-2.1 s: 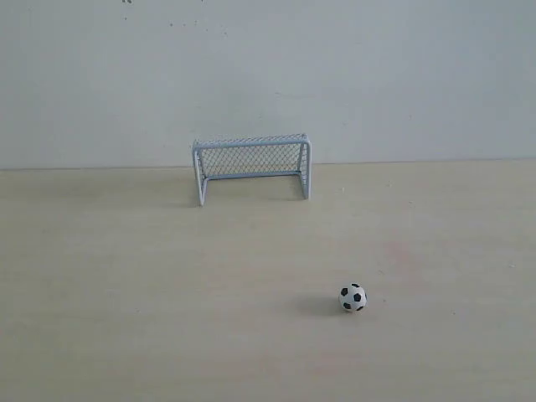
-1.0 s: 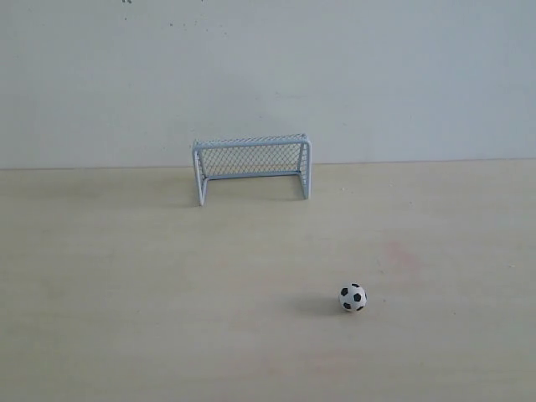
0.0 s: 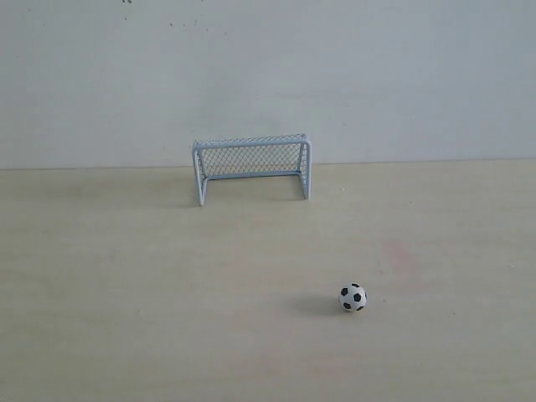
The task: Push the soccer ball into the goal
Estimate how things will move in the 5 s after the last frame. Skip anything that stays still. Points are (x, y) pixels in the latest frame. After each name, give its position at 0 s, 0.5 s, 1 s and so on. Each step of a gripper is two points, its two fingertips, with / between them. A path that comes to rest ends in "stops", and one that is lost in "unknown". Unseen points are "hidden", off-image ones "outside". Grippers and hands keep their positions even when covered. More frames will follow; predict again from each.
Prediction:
robot's right gripper: outside outside outside outside (467, 82)/(467, 82) (417, 229)/(417, 229) (385, 261)/(385, 261) (390, 286)/(389, 286) (370, 300)/(370, 300) (373, 320)/(373, 320) (360, 307)/(359, 307)

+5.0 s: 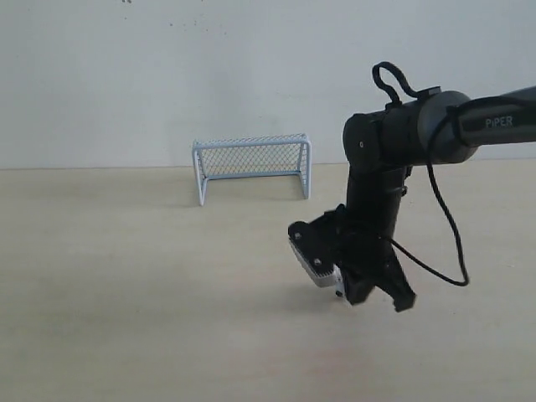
black and white soccer ball: (348, 290) (266, 211) (223, 206) (179, 233) (129, 264) hidden hidden hidden hidden hidden hidden
robot's right gripper: (360, 307)/(359, 307) (356, 172)/(356, 172) (499, 187)/(499, 187) (504, 56)/(504, 57) (499, 46)/(499, 46) (519, 27)/(519, 27) outside outside stops

